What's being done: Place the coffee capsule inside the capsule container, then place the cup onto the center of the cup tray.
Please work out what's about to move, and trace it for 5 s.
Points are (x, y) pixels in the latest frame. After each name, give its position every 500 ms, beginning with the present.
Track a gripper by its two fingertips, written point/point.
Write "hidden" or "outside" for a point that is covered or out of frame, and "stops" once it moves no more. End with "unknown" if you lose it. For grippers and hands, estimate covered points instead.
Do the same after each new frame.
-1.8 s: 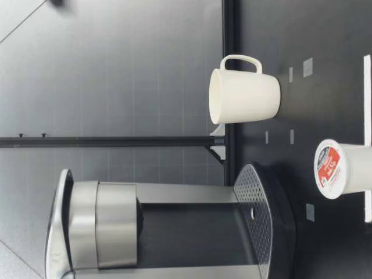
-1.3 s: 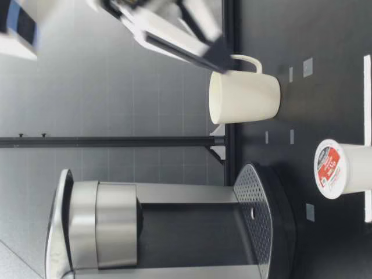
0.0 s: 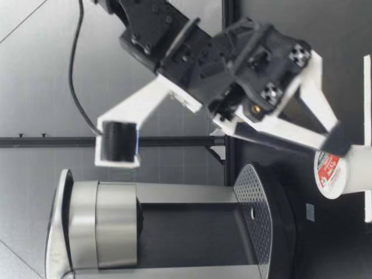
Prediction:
white coffee capsule: (346, 169) (346, 169) (346, 169) (282, 143) (218, 117) (193, 95) (212, 84) (216, 80) (218, 80) (218, 81) (215, 83)
silver coffee machine lid: (71, 227) (71, 227) (71, 227) (71, 227) (71, 227) (71, 227) (71, 227) (71, 227) (71, 227) (64, 227) (53, 228)
left gripper: outside outside outside outside outside (103, 230)/(100, 228) (84, 218)/(82, 216) (78, 213)/(76, 211) (71, 213)/(69, 210) (50, 213)/(49, 210) (24, 215)/(22, 213)
right gripper: (348, 152)/(314, 153) (360, 170)/(325, 169) (367, 182)/(346, 179) (290, 149)/(272, 146) (213, 116)/(199, 114) (181, 90)/(169, 89) (202, 80)/(188, 81) (206, 77)/(192, 78) (208, 76)/(194, 78) (208, 78)/(193, 79) (205, 80)/(191, 81)

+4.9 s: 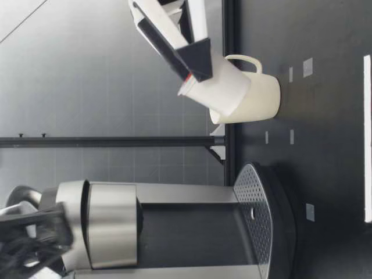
white coffee capsule: (216, 83) (212, 85) (198, 92) (185, 99) (107, 121) (13, 148) (34, 179) (54, 188) (64, 193) (77, 200) (83, 205)
silver coffee machine lid: (55, 228) (46, 230) (38, 231) (30, 232) stops
silver capsule holder: (114, 226) (113, 226) (108, 221) (104, 216) stops
left gripper: (27, 213)/(26, 210) (12, 224)/(10, 221) outside outside outside outside outside outside outside outside outside
right gripper: (206, 80)/(192, 80) (199, 82)/(186, 83) (184, 90)/(175, 89) (169, 97)/(164, 95) (92, 123)/(91, 119) (0, 153)/(3, 146) (20, 187)/(23, 179) (44, 198)/(46, 191) (54, 204)/(56, 195) (56, 207)/(60, 196) (44, 191)/(48, 182)

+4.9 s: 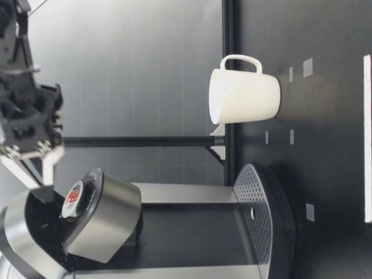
white coffee capsule: (83, 205) (83, 205) (86, 208) (93, 217) hidden hidden hidden hidden hidden hidden hidden
silver coffee machine lid: (28, 232) (28, 232) (31, 232) (46, 230) (56, 227) (66, 227) (71, 227) stops
silver capsule holder: (103, 215) (103, 215) (105, 218) (112, 225) (115, 226) stops
left gripper: outside outside outside outside (12, 237)/(10, 235) (24, 217)/(22, 215) (30, 209)/(27, 208) (33, 224)/(31, 223) (25, 242)/(23, 240) (17, 259)/(14, 257) (16, 266)/(13, 264)
right gripper: (49, 201)/(53, 191) (22, 152)/(24, 144) (0, 107)/(0, 101) (0, 84)/(0, 80) (0, 81)/(0, 77) (0, 84)/(0, 80) (27, 81)/(26, 79) (86, 75)/(82, 77) (132, 68)/(126, 71) (178, 60)/(170, 65) (207, 58)/(196, 63)

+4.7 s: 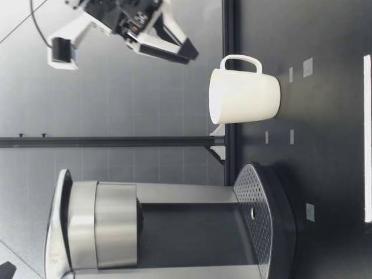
white mug: (244, 93) (244, 93) (244, 93) (244, 93) (244, 93) (236, 103) (206, 142) (212, 167) (217, 193) (220, 202) (222, 206)
right gripper: (196, 57)/(187, 62) (213, 59)/(203, 63) (229, 62)/(217, 64) (240, 64)/(229, 66) (241, 67)/(236, 67) (233, 75)/(230, 75) (205, 111)/(202, 111) (210, 138)/(208, 137) (216, 165)/(213, 164) (219, 174)/(214, 172) (220, 179)/(213, 175)

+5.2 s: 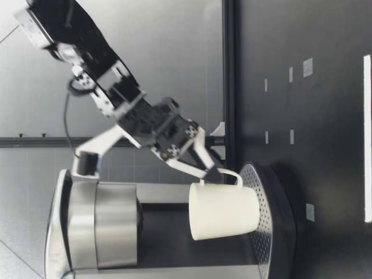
left gripper: outside (6, 256)/(4, 255) (14, 232)/(12, 230) (40, 222)/(38, 220) (47, 220)/(46, 218) (46, 222)/(45, 220) (43, 218)/(42, 216) (41, 214)/(39, 211) (44, 209)/(42, 207) (49, 208)/(47, 206) (49, 207)/(48, 205)
right gripper: (221, 181)/(213, 177) (189, 136)/(179, 134) (183, 115)/(180, 114) (190, 112)/(188, 111) (191, 105)/(189, 104) (190, 106)/(187, 105) (189, 107)/(186, 106) (187, 108)/(185, 106) (187, 108)/(185, 107) (188, 109)/(185, 107) (192, 107)/(190, 106)

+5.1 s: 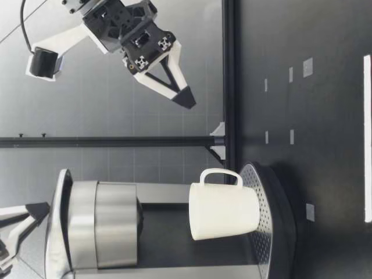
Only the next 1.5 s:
right gripper: (194, 106)/(191, 105) (177, 104)/(175, 103) (150, 101)/(150, 99) (126, 99)/(128, 96)

